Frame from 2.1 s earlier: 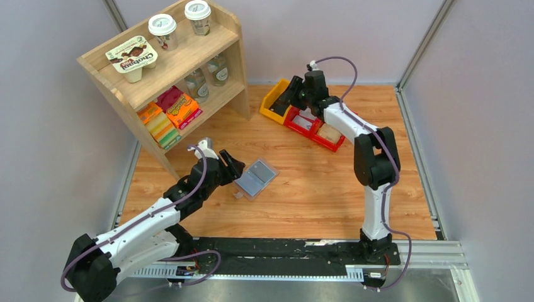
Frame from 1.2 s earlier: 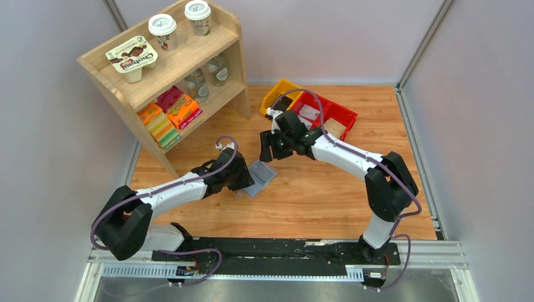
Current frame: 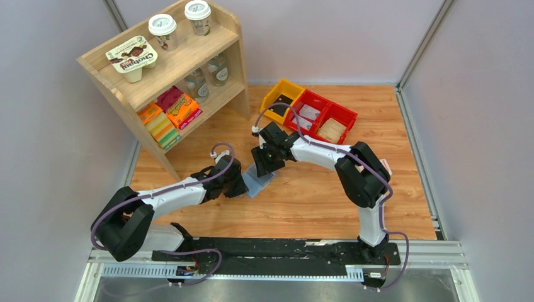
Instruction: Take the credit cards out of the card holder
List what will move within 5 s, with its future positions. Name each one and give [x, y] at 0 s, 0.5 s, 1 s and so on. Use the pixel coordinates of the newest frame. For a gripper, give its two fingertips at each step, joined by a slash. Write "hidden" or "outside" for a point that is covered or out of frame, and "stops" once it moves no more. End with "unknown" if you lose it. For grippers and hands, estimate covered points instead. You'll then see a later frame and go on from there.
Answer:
robot's left gripper: [243, 191]/[247, 189] [243, 191]/[247, 189] [237, 190]/[241, 188] [232, 182]/[237, 179] [240, 176]/[245, 173] [249, 177]/[254, 172] [251, 179]/[256, 175] [255, 178]/[257, 176] [258, 175]/[259, 174] [257, 179]/[257, 179] [253, 183]/[253, 183]
robot's right gripper: [259, 175]/[268, 171] [254, 180]/[261, 176] [247, 184]/[253, 181] [243, 192]/[250, 190] [254, 171]/[260, 169] [264, 167]/[270, 166] [265, 173]/[268, 172] stops

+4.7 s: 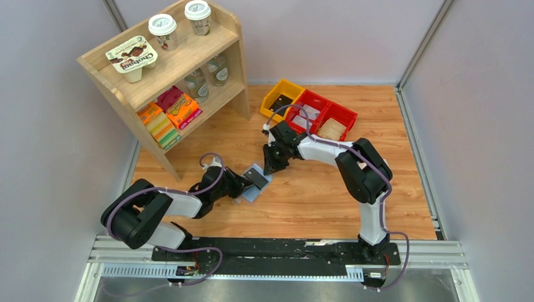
black credit card: [256, 178] [255, 179] [255, 179] [254, 181] [253, 182] [252, 183] [248, 185] [243, 181] [242, 169] [243, 157] [243, 150]
robot's left gripper: [254, 182]/[254, 182] [253, 183]/[253, 183] [253, 183]/[253, 183] [251, 185]/[251, 185] [246, 189]/[247, 186] [243, 185]/[245, 182] [241, 183]/[241, 183] [234, 181]/[234, 181] [234, 167]/[234, 167] [234, 155]/[234, 155] [234, 153]/[234, 153]
robot's right gripper: [265, 174]/[267, 173] [262, 174]/[264, 173] [258, 173]/[258, 173] [260, 175]/[260, 175] [260, 175]/[260, 175] [260, 175]/[260, 175] [260, 175]/[260, 175] [262, 168]/[268, 168] [259, 163]/[268, 166] [248, 158]/[253, 161] [245, 156]/[245, 156]

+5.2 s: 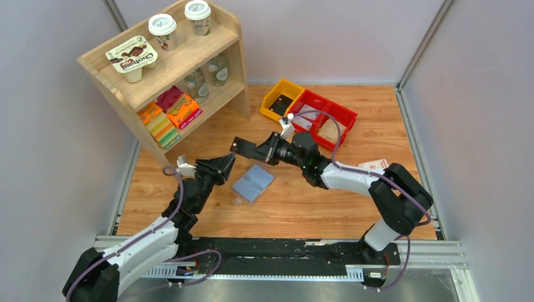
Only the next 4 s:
black credit card: [244, 148] [274, 115] [277, 111] [279, 107] stops
robot's left gripper: [233, 156]/[233, 153] [212, 164]/[222, 159] [174, 168]/[195, 166] [165, 169]/[186, 166] [161, 170]/[182, 168] [151, 176]/[171, 171] [148, 181]/[168, 175] [144, 182]/[164, 175] unknown
robot's right gripper: [247, 152]/[247, 152] [273, 120]/[273, 120] [282, 109]/[282, 109] [277, 99]/[286, 103] [292, 92]/[309, 96] [347, 103]/[375, 110] [373, 146]/[402, 153] [387, 151]/[416, 160] unknown

